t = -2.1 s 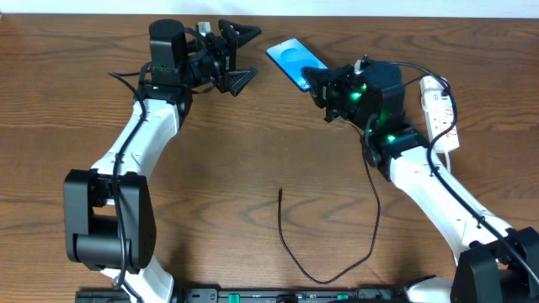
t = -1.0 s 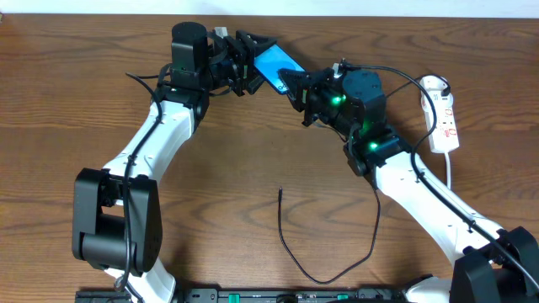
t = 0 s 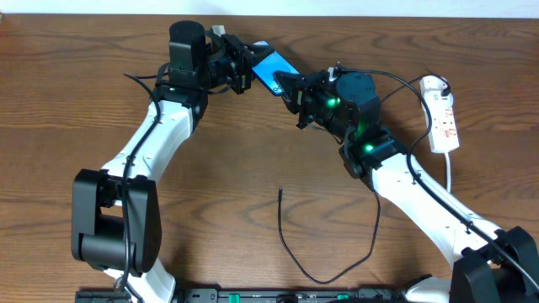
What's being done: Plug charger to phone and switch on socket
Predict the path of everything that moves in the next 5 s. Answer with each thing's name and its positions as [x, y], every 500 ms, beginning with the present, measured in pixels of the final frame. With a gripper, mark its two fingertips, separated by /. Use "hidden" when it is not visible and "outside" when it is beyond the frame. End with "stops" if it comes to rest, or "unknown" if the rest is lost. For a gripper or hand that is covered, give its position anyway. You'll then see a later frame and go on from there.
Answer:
blue-screen Galaxy smartphone: [272, 68] [271, 69] [240, 61] [184, 74] [173, 91] [177, 104] stops
robot's left gripper: [274, 52]/[274, 50] [273, 52]/[273, 51] [236, 42]/[236, 40] [185, 50]/[185, 50] [182, 68]/[182, 68] [186, 80]/[186, 80] stops
robot's right gripper: [275, 76]/[275, 76] [269, 63]/[268, 92] [267, 67]/[271, 103] [263, 105]/[287, 124] [265, 156]/[300, 165] [264, 185]/[303, 190] [264, 180]/[298, 185] [262, 199]/[298, 205] [268, 198]/[295, 203] [278, 201]/[290, 203] [279, 201]/[288, 203]

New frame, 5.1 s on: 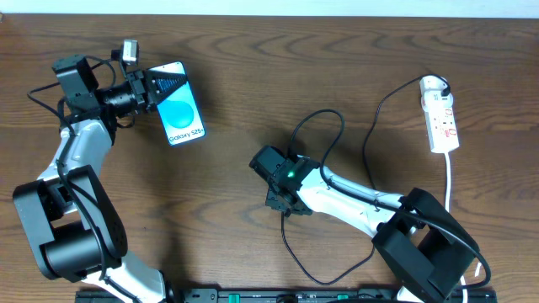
blue-screen Galaxy smartphone: [177, 104] [177, 104] [177, 104] [174, 96] [167, 79] [167, 68] [173, 66] [179, 67] [186, 67] stops
black charger cable: [378, 215] [378, 215] [378, 215] [372, 208] [359, 197] [343, 188] [335, 184] stops
robot's left gripper: [185, 79]/[185, 79] [185, 79]/[185, 79] [185, 79]/[185, 79] [184, 77]/[184, 76] [173, 47]/[173, 47] [170, 39]/[170, 38] [176, 35]/[175, 35] [176, 35]/[176, 35] [193, 38]/[193, 37] [196, 41]/[195, 41] [196, 42]/[196, 41]
robot's right gripper: [279, 201]/[289, 203] [282, 201]/[285, 201] [284, 198]/[284, 198] [247, 177]/[247, 177] [229, 163]/[229, 163] [220, 141]/[220, 141] [217, 138]/[217, 138] [213, 136]/[213, 136] [213, 133]/[213, 133] [212, 130]/[212, 130] [212, 129]/[212, 129]

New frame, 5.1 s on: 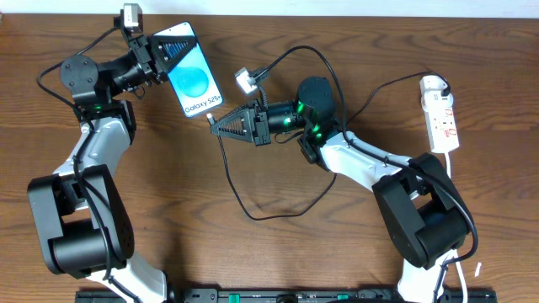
blue-screen Galaxy smartphone: [190, 70] [190, 71] [191, 72] [192, 72] [192, 72] [191, 72] [191, 72] [191, 74] [190, 79] [186, 80] [183, 80]
robot's left gripper: [196, 42]/[196, 41] [196, 42]/[196, 42] [200, 44]/[200, 43] [201, 45]/[201, 45] [201, 45]/[201, 45] [201, 45]/[201, 45] [200, 44]/[200, 44] [201, 47]/[201, 47] [204, 51]/[203, 51] [193, 52]/[193, 52] [193, 53]/[193, 53]
robot's right gripper: [212, 128]/[212, 128] [212, 128]/[212, 128] [212, 127]/[212, 127] [212, 128]/[212, 128] [211, 127]/[211, 127] [210, 126]/[210, 126] [209, 124]/[209, 124] [208, 121]/[209, 120] [210, 125]/[210, 116] [225, 119]/[229, 115] [234, 132]/[251, 136]

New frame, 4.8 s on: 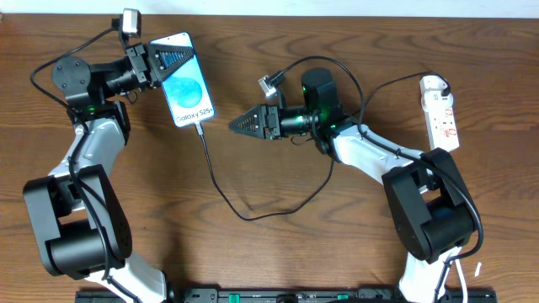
blue-screen Galaxy smartphone: [183, 80] [183, 80] [183, 80] [185, 88] [193, 102] [200, 118] [198, 138] [193, 151] [191, 155] stops
black charger cable: [328, 180] [328, 180] [328, 180] [328, 180] [330, 183] [335, 190] [341, 196] stops
robot's left gripper: [193, 53]/[193, 53] [193, 53]/[193, 53] [193, 53]/[193, 53] [195, 57]/[195, 57] [204, 78]/[204, 78] [203, 99]/[204, 98] [198, 121]/[198, 120] [190, 135]/[190, 134] [187, 140]/[187, 139] [186, 143]/[189, 140] [184, 145]/[191, 138]
robot's right gripper: [229, 126]/[241, 128] [247, 135]/[266, 140] [273, 131]/[298, 136] [306, 103]/[340, 106] [314, 101]/[349, 104] [315, 105]/[351, 108] [315, 107]/[352, 110] stops

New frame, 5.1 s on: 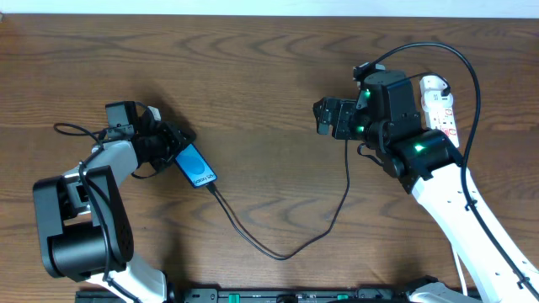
blue-screen Galaxy smartphone: [191, 160] [192, 161] [192, 163] [194, 164] [196, 166] [199, 169] [202, 175] [205, 179] stops
black charger cable: [344, 199] [345, 199] [346, 199] [347, 199] [349, 199] [352, 199] [356, 199] [359, 199] stops
robot's left gripper: [184, 146]/[192, 138] [184, 149]/[193, 139] [181, 151]/[197, 134] [180, 155]/[199, 133] [180, 158]/[200, 135] [181, 165]/[201, 142] [184, 172]/[203, 147] [185, 183]/[205, 157] [182, 187]/[201, 159] [149, 170]/[180, 148] [156, 162]/[198, 157]

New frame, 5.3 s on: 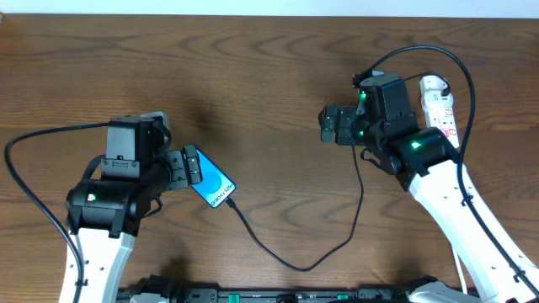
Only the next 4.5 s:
robot's right gripper: [321, 116]/[363, 118] [322, 117]/[364, 117] [377, 84]/[422, 81] [414, 70]/[454, 72] [411, 86]/[449, 89] [437, 93]/[477, 98] [426, 109]/[462, 114] [416, 114]/[449, 118] [417, 106]/[450, 110] [416, 102]/[448, 107]

